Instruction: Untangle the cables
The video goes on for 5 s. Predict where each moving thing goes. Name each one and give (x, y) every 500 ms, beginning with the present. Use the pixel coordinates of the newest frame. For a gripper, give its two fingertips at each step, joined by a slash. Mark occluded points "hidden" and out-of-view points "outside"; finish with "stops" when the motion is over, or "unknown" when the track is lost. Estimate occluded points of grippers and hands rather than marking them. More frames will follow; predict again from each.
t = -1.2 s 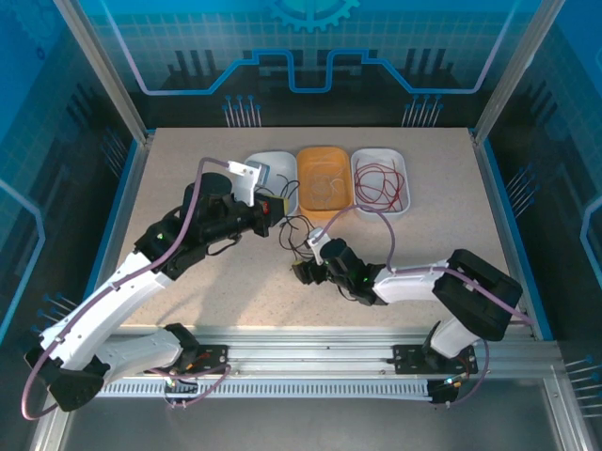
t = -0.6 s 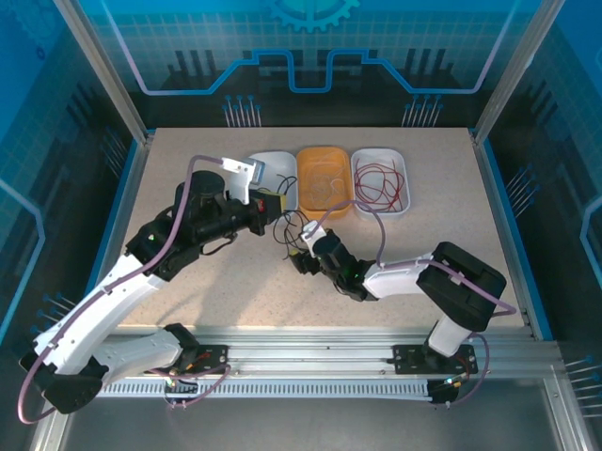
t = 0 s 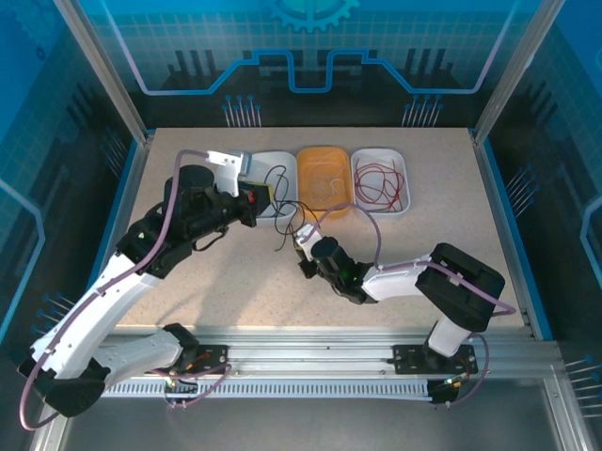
black cable: (280, 196) (261, 187) (232, 170) (243, 168) (267, 180) (273, 189) (272, 194) (270, 199) stops
black cable: (294, 227) (309, 237) (333, 249) (345, 251) (346, 247) (345, 244) (342, 241) (340, 237) (319, 213) (286, 183) (258, 183)
robot's left gripper: (271, 189)/(271, 189) (236, 167)/(236, 167) (202, 145)/(202, 145) (227, 144)/(227, 144) (255, 159)/(255, 159) (261, 172)/(261, 172) (250, 172)/(271, 172) (235, 170)/(268, 169) (205, 202)/(240, 195) (192, 226)/(226, 215) (189, 230)/(223, 217)
robot's right gripper: (301, 246)/(301, 246) (327, 261)/(327, 261) (348, 262)/(348, 262) (357, 263)/(357, 263) (357, 257)/(357, 257) (357, 256)/(357, 256) (356, 255)/(356, 255) (354, 251)/(354, 251) (336, 226)/(336, 226) (291, 187)/(291, 187) (262, 182)/(262, 182)

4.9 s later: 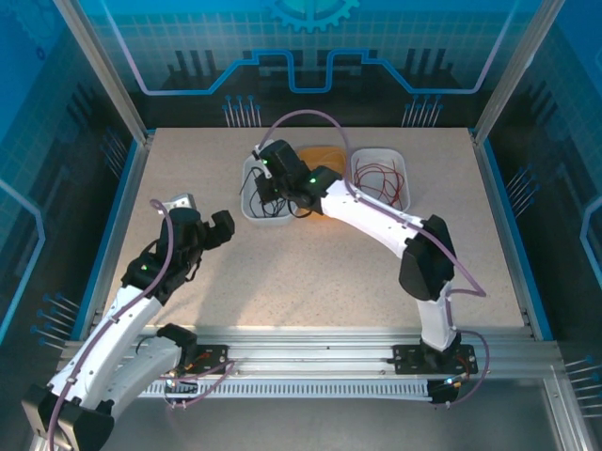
black cable: (258, 183) (259, 185) (262, 190) (265, 195) (269, 194) stops
robot's left gripper: (189, 230)/(223, 217) (188, 232)/(222, 219) (188, 232)/(222, 220) (188, 234)/(222, 221) (189, 232)/(224, 221) (180, 238)/(214, 228) (174, 233)/(209, 224) (183, 228)/(217, 224) (192, 215)/(224, 214) (194, 209)/(224, 208) (196, 209)/(226, 209)
robot's right gripper: (265, 182)/(265, 182) (262, 182)/(262, 182) (265, 181)/(265, 181) (269, 195)/(273, 192) (268, 194)/(294, 176) (345, 225)/(379, 214) (391, 232)/(428, 228) (405, 233)/(441, 233) (398, 227)/(431, 226) (394, 219)/(427, 216) (386, 208)/(416, 200)

